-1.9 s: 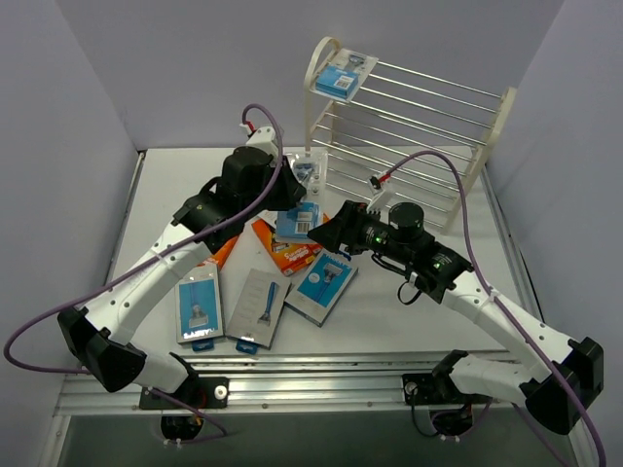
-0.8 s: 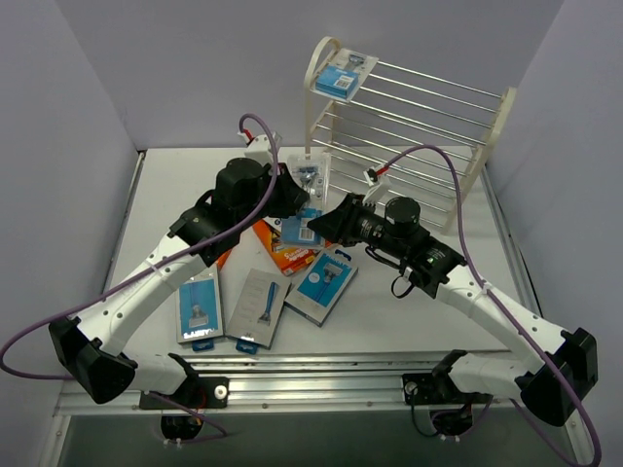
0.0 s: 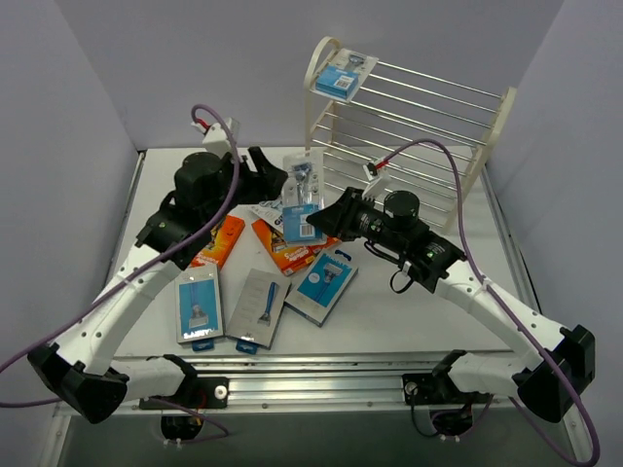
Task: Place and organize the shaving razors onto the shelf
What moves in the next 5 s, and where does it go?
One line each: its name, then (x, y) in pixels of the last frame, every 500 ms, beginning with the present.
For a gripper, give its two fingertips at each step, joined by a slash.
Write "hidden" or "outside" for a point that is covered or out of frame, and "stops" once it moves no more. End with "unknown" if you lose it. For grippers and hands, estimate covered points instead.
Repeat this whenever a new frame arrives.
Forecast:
blue razor blister pack: (304, 197) (311, 160) (341, 104) (377, 63) (381, 67) (386, 66) (388, 65) (388, 76) (395, 81) (400, 84) (398, 87)
robot's left gripper: (262, 175)/(287, 173) (212, 175)/(242, 173) (216, 226)/(245, 227) (219, 234)/(248, 238) stops
robot's right gripper: (309, 218)/(312, 218) (312, 186)/(315, 186) (338, 120)/(341, 122) (369, 77)/(372, 80) (377, 78)/(380, 81) (383, 78)/(385, 81) (384, 75)/(386, 79) (387, 72)/(392, 81) (388, 65)/(398, 83) (392, 64)/(406, 87) (396, 77)/(414, 99)

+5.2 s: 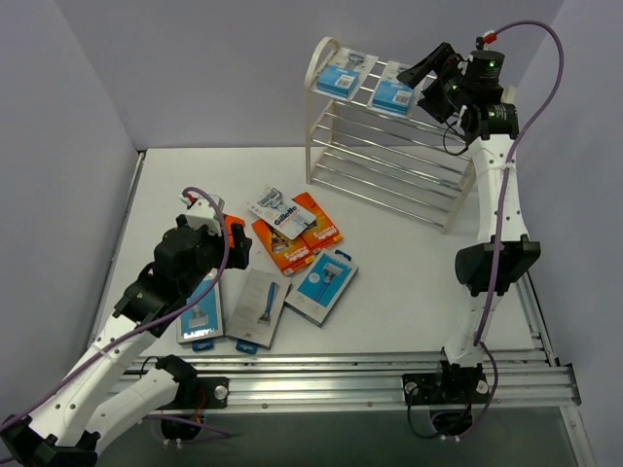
robot's left gripper: (218, 234)/(252, 240) (217, 234)/(252, 240) (217, 234)/(252, 240) (217, 234)/(252, 240) (218, 234)/(252, 240) (216, 233)/(251, 239) (222, 237)/(256, 240) (261, 238)/(285, 230) (269, 202)/(293, 189) (245, 196)/(270, 177) (231, 189)/(257, 167)
robot's right gripper: (398, 76)/(416, 98) (400, 76)/(418, 98) (398, 74)/(416, 95) (389, 73)/(406, 93) (383, 70)/(400, 90) (388, 72)/(404, 91) (399, 110)/(421, 122) (359, 182)/(383, 183) (256, 243)/(294, 229) (235, 243)/(280, 239) (221, 262)/(261, 254)

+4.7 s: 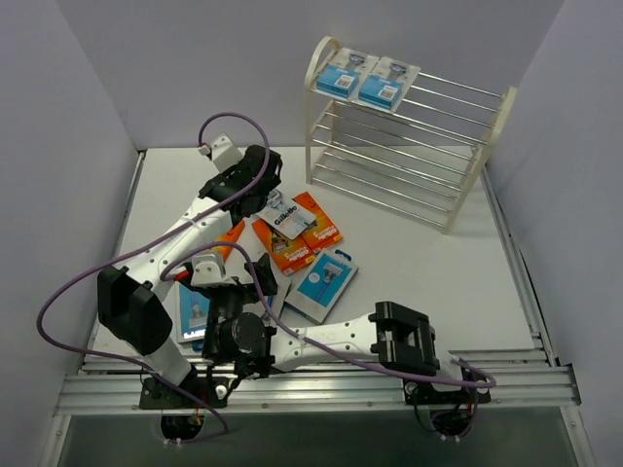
robot's left gripper: (242, 198)/(267, 178) (230, 181)/(259, 160) (223, 187)/(253, 167) (191, 220)/(218, 198) (214, 221)/(239, 203) (231, 222)/(253, 207) (251, 213)/(269, 200) (255, 215)/(270, 203) (258, 215)/(271, 204) (264, 210)/(269, 206) (266, 206)/(269, 203)
robot's right gripper: (222, 261)/(262, 254) (210, 264)/(253, 255) (211, 264)/(253, 254) (259, 275)/(283, 257) (295, 200)/(344, 190) (308, 194)/(351, 181) (330, 190)/(371, 179) (336, 189)/(376, 179) stops

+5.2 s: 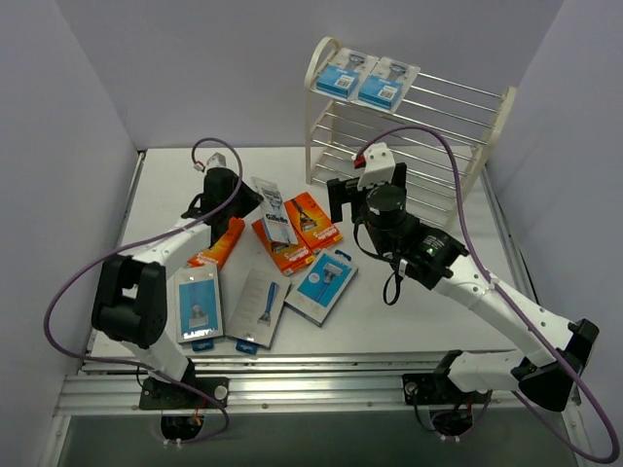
Gillette razor blister pack: (274, 211) (268, 223) (278, 214) (284, 209) (291, 207) (294, 203) (299, 198) (304, 192) (310, 186) (302, 187) (299, 185)
robot's left gripper: (260, 199)/(263, 197) (254, 209)/(257, 207) (266, 201)/(269, 199) (271, 196)/(273, 194) (280, 195)/(283, 194) (287, 191)/(290, 190) (286, 189)/(297, 181) (243, 178)/(256, 162) (255, 206)/(265, 193) (272, 187)/(279, 178) (289, 193)/(296, 185)
robot's right gripper: (335, 192)/(375, 182) (308, 215)/(338, 203) (285, 243)/(312, 228) (277, 252)/(305, 234) (279, 249)/(306, 231) (292, 241)/(304, 234) (300, 236)/(305, 234) (307, 232)/(312, 229) (310, 219)/(316, 216) (300, 222)/(305, 219) (299, 221)/(304, 219)

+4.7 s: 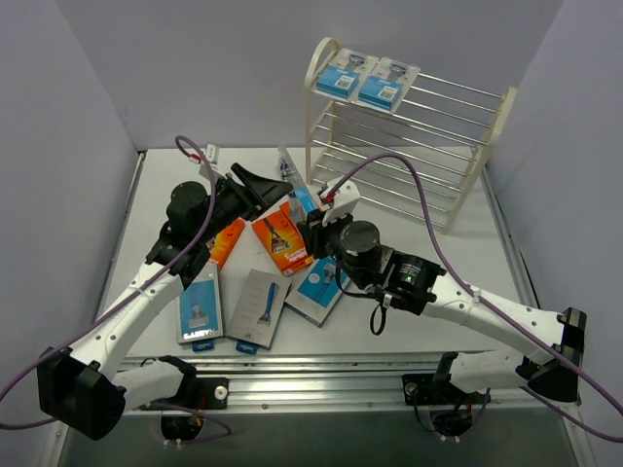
Gillette razor blister pack: (299, 187) (299, 184) (298, 182) (298, 179) (309, 170) (320, 161) (328, 155) (330, 157) (334, 157) (340, 158) (342, 160)
robot's left gripper: (283, 192)/(292, 183) (291, 191)/(297, 186) (300, 186)/(303, 183) (295, 180)/(299, 178) (292, 156)/(297, 155) (325, 139)/(331, 140) (325, 154)/(331, 155) (326, 155)/(332, 157) (331, 158)/(337, 159) (337, 160)/(343, 161) (335, 158)/(343, 160)
robot's right gripper: (300, 222)/(305, 219) (298, 222)/(303, 219) (304, 221)/(310, 219) (311, 216)/(325, 211) (334, 215)/(354, 209) (336, 223)/(356, 217) (341, 199)/(359, 196) (331, 198)/(346, 195) (331, 198)/(342, 196) stops

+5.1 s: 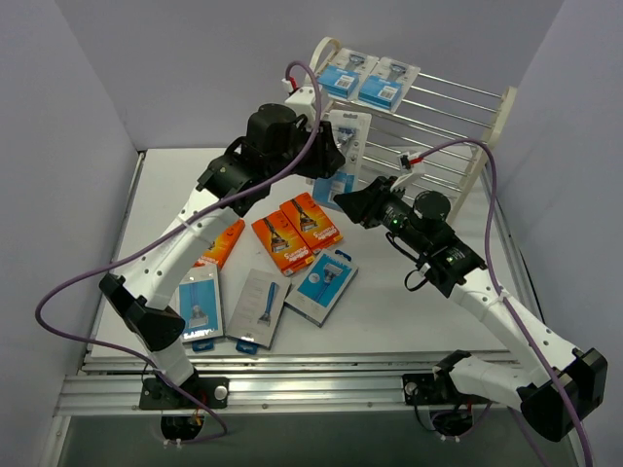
Gillette razor blister pack: (343, 161) (344, 158) (379, 126) (415, 93) (444, 68) (440, 77) (437, 80) (438, 81) (446, 78) (440, 78) (437, 87)
robot's left gripper: (331, 157)/(346, 160) (296, 147)/(324, 152) (215, 179)/(247, 182) (220, 212)/(250, 215) (229, 220)/(258, 225) stops
robot's right gripper: (336, 196)/(340, 196) (338, 192)/(342, 192) (364, 104)/(368, 106) (428, 70)/(431, 73) (429, 91)/(431, 94) (426, 97)/(429, 101) (423, 100)/(426, 103) (429, 100)/(431, 103) (433, 96)/(435, 99) (431, 93)/(432, 97) (428, 97)/(429, 101)

